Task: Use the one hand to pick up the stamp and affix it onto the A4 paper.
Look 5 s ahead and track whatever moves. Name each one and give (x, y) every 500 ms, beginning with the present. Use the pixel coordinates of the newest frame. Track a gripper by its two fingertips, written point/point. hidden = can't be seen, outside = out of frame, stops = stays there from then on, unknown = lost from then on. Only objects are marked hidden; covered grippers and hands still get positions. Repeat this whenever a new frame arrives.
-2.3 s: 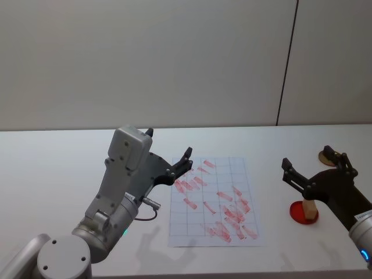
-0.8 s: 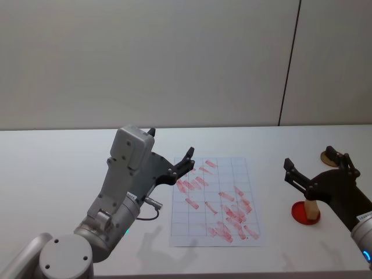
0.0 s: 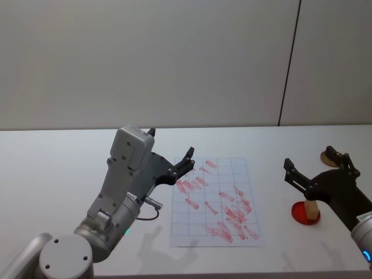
robot's right gripper: (285, 164)/(324, 151) (286, 161)/(325, 149) (294, 166)/(333, 157) (302, 175)/(340, 169) (305, 183)/(342, 180) (301, 193)/(336, 191) (296, 201)/(328, 199) (300, 204)/(317, 203) (305, 205)/(312, 205) stops

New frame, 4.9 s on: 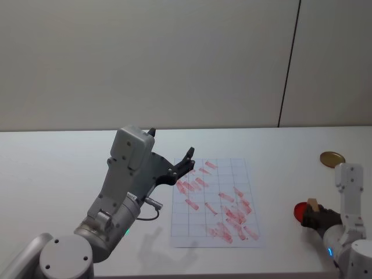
wooden stamp: (313, 210) (306, 183) (289, 166) (261, 174) (239, 183) (229, 191) (226, 193) (224, 195) (223, 192) (226, 167) (240, 149)
robot's right gripper: (306, 208)/(314, 209) (300, 182)/(308, 181) (283, 165)/(291, 164) (251, 173)/(259, 171) (233, 181)/(240, 179) (221, 190)/(228, 188) (218, 194)/(224, 192) (217, 197)/(224, 195) (218, 197)/(225, 195) (220, 173)/(226, 171) (233, 143)/(240, 142)

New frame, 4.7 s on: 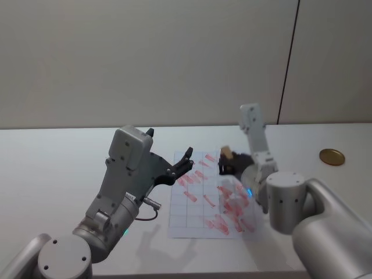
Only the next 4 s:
wooden stamp: (227, 158) (249, 144) (274, 159) (294, 185) (304, 201) (307, 204) stops
robot's right gripper: (222, 157)/(229, 156) (243, 142)/(251, 141) (270, 160)/(278, 159) (291, 186)/(299, 186) (299, 201)/(307, 200) (295, 205)/(310, 203) (287, 198)/(318, 194) (290, 179)/(325, 174) (293, 170)/(329, 164)

